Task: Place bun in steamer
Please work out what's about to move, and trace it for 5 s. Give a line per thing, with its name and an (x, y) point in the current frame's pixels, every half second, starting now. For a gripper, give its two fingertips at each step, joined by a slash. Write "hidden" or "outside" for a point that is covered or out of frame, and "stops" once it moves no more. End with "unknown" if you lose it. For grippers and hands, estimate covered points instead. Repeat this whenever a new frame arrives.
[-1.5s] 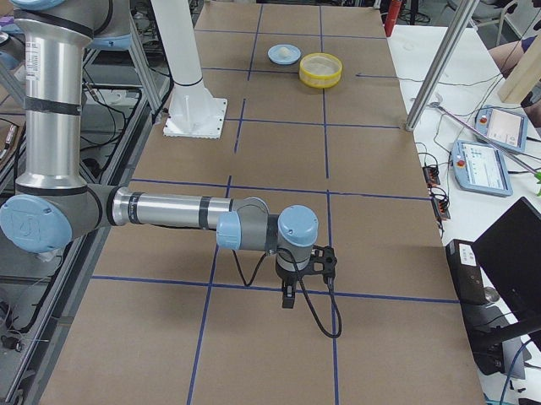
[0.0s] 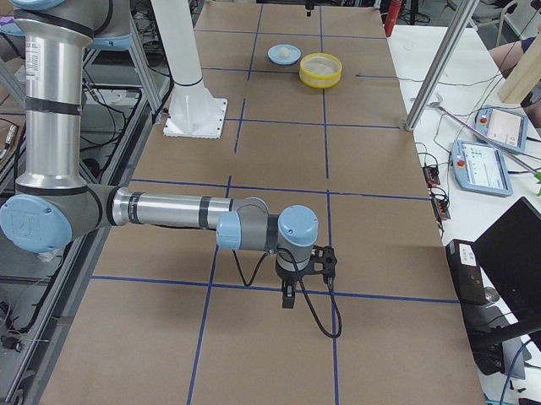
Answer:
white bun: (284, 52) (284, 52) (284, 52) (284, 52) (283, 53) (282, 53) (287, 48) (305, 46) (314, 54) (318, 64) (317, 65)
right gripper: (309, 17)/(309, 14) (300, 36)/(300, 34) (290, 48)/(290, 45) (284, 55)/(284, 52) (283, 55)/(283, 52) (282, 56)/(282, 52) (287, 51)/(287, 47) (305, 49)/(305, 46) (314, 57)/(314, 54) (319, 62)/(319, 59) (323, 50)/(323, 47)

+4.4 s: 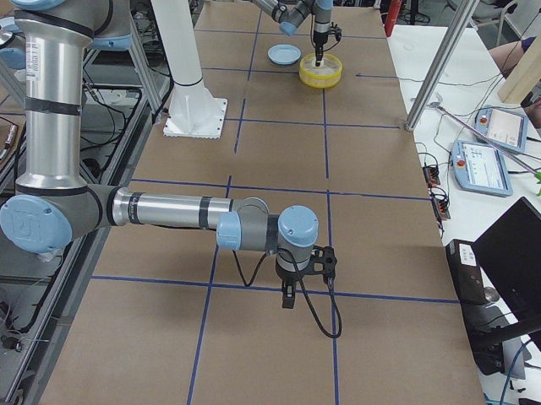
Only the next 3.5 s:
right gripper: (318, 66)/(318, 62) (322, 53)/(322, 50) (326, 40)/(326, 37) (330, 27)/(330, 25) outside outside outside outside

